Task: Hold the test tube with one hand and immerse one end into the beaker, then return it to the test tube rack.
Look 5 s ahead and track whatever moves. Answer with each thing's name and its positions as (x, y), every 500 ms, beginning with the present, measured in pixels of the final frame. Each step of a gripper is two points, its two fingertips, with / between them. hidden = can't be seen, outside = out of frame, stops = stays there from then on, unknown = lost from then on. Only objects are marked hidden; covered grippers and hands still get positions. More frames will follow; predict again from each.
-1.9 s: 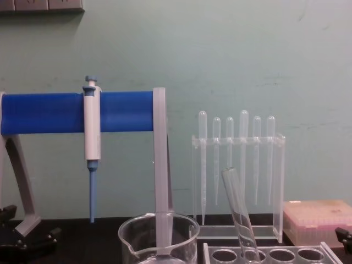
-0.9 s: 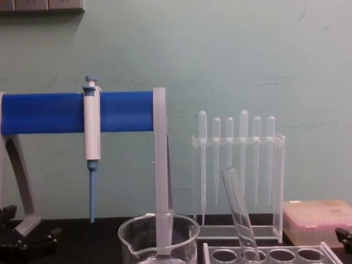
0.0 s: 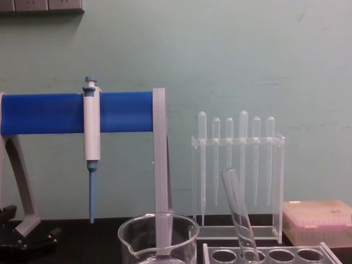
glass test tube: (248, 241) (248, 241) (248, 241) (248, 241) (253, 214) (257, 186) (261, 164) stops
robot's right gripper: outside (270, 232)/(301, 204) (228, 234)/(257, 206) (216, 222)/(240, 198) (227, 213)/(238, 203) (242, 158)/(251, 153) (249, 129)/(258, 125) stops

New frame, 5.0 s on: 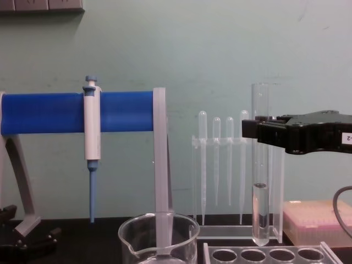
glass test tube: (260, 164) (260, 164) (260, 164) (260, 164) (260, 164) (261, 164) (215, 120) (164, 155) (161, 203) (160, 227) (160, 226)
robot's right gripper: (248, 130)/(257, 126) (248, 130)/(257, 126) (248, 130)/(257, 126) (248, 130)/(257, 126) (248, 130)/(257, 126) (248, 130)/(257, 126) (198, 84)/(207, 81) (151, 123)/(161, 119) (147, 172)/(158, 167) (147, 193)/(158, 187) (147, 192)/(158, 186)

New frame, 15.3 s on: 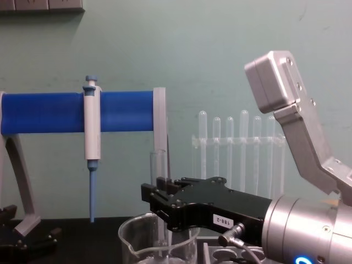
glass test tube: (160, 225) (162, 167) (164, 109) (225, 127) (260, 180) (258, 205) (252, 223) (247, 237) (246, 243) stops
robot's right gripper: (148, 191)/(158, 186) (146, 180)/(157, 174) (141, 76)/(153, 73) (226, 94)/(238, 90) (251, 148)/(262, 143) (244, 169)/(254, 164) (234, 193)/(245, 187) (226, 206)/(238, 198) (235, 225)/(269, 206) (325, 222)/outside outside

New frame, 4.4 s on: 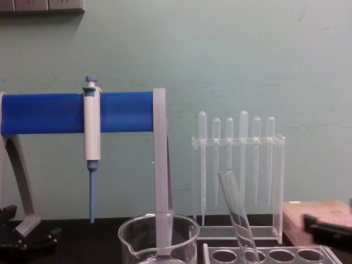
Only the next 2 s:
robot's right gripper: (300, 226)/(347, 206) outside outside stops

